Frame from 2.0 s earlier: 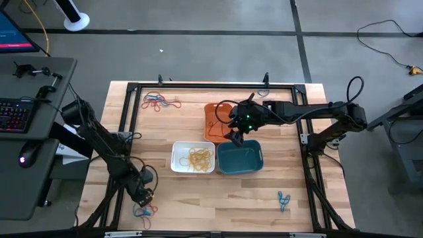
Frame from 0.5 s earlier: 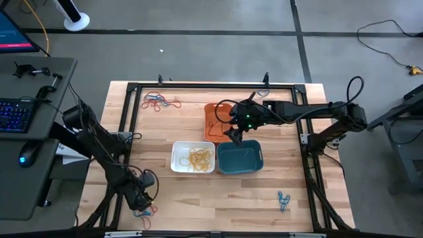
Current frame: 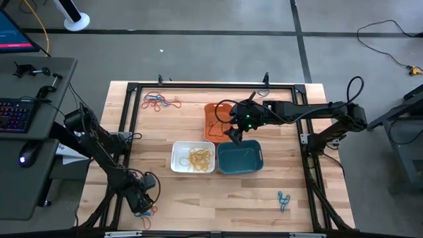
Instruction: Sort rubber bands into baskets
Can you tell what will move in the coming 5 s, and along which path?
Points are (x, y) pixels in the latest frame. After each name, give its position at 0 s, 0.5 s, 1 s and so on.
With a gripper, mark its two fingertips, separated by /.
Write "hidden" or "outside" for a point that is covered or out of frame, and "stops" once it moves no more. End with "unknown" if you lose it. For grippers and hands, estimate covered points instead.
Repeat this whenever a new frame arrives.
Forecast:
red rubber band: (145, 221) (145, 220) (146, 208) (168, 160) (204, 120) (222, 118) (224, 121) stops
robot's left gripper: (141, 192)/(144, 197) (145, 193)/(145, 193) (150, 183)/(150, 183) (170, 148)/(170, 148) (209, 107)/(209, 107) (221, 113)/(221, 113) (221, 113)/(222, 114) (213, 116)/(216, 123) (167, 168)/(168, 176) (154, 196)/(152, 205) (152, 203)/(149, 212)
robot's right gripper: (224, 133)/(229, 124) (224, 133)/(229, 124) (223, 134)/(229, 126) (223, 137)/(227, 129) (239, 131)/(243, 122) (241, 129)/(247, 120) (241, 128)/(247, 119) (241, 128)/(247, 119) (242, 131)/(248, 123) stops

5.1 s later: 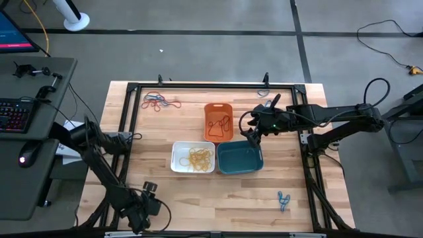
robot's left gripper: (152, 202)/(149, 211) (154, 201)/(152, 208) (153, 200)/(153, 200) (166, 177)/(166, 177) (209, 121)/(209, 121) (224, 116)/(224, 116) (216, 113)/(220, 119) (171, 90)/(178, 94) (172, 101)/(177, 106) (174, 101)/(178, 105) (181, 103)/(181, 103)
robot's right gripper: (241, 133)/(248, 125) (242, 133)/(248, 124) (242, 133)/(248, 124) (242, 133)/(248, 124) (236, 122)/(243, 115) (233, 114)/(240, 106) (234, 110)/(242, 102) (233, 114)/(241, 106) (234, 112)/(241, 106) (228, 121)/(236, 116) (228, 126)/(236, 121)

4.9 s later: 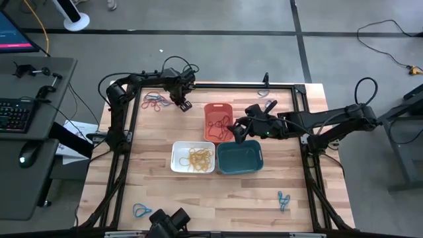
red rubber band: (170, 103) (183, 91) (213, 100) (216, 111) (214, 117) (213, 120) stops
robot's left gripper: (179, 106)/(179, 106) (189, 88)/(189, 88) (210, 95)/(210, 95) (215, 103)/(215, 103) (214, 115)/(214, 115) (215, 109)/(218, 112) (172, 97)/(179, 100) (158, 105)/(164, 108) (158, 110)/(164, 114) (163, 120)/(163, 120) (169, 119)/(169, 120)

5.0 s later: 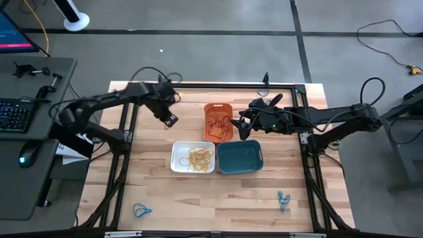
red rubber band: hidden hidden hidden hidden hidden hidden hidden (213, 109) (221, 123) stops
robot's left gripper: (169, 119)/(169, 120) (163, 118)/(164, 119) (163, 118)/(167, 123) (165, 119)/(162, 126) (167, 121)/(163, 127) (164, 127)/(164, 127) (187, 96)/(187, 96) (215, 106)/(215, 106) (221, 117)/(221, 118) (192, 110)/(196, 116) (158, 103)/(164, 107)

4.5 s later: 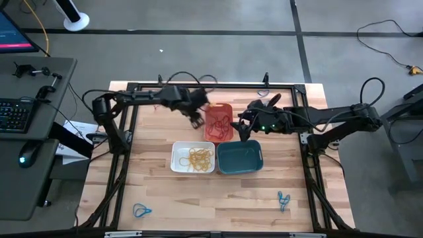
red rubber band: (153, 101) (153, 101) (153, 101) (153, 101) hidden hidden (153, 100) (153, 96) hidden hidden (213, 106)
robot's left gripper: (192, 110)/(196, 116) (158, 103)/(164, 107) (155, 103)/(161, 106) (154, 107)/(160, 110) (155, 107)/(160, 110) (157, 107)/(159, 108) (158, 105)/(158, 105) (151, 88)/(151, 88) (148, 70)/(148, 70) (179, 79)/(179, 79) (216, 111)/(216, 111)
robot's right gripper: (230, 123)/(238, 116) (230, 125)/(236, 117) (231, 112)/(239, 107) stops

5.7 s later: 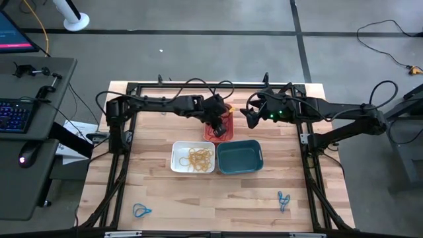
blue rubber band: hidden hidden hidden (268, 106) (268, 106) (245, 114) (223, 123) (216, 133) stops
robot's left gripper: (222, 122)/(222, 123) (211, 118)/(215, 125) (202, 94)/(205, 101) (193, 97)/(195, 104) (192, 102)/(195, 109) (180, 87)/(185, 95) (174, 79)/(180, 87) (173, 84)/(179, 92) (173, 84)/(179, 92) (174, 81)/(180, 89) (174, 80)/(180, 88)
robot's right gripper: (241, 110)/(249, 103) (246, 123)/(254, 115) (261, 121)/(271, 118) (261, 107)/(270, 103) (262, 113)/(267, 110) (259, 104)/(259, 104) (222, 119)/(222, 119) (219, 128)/(223, 124) (254, 163)/(258, 157) (281, 198)/(290, 193) (277, 199)/(286, 194)

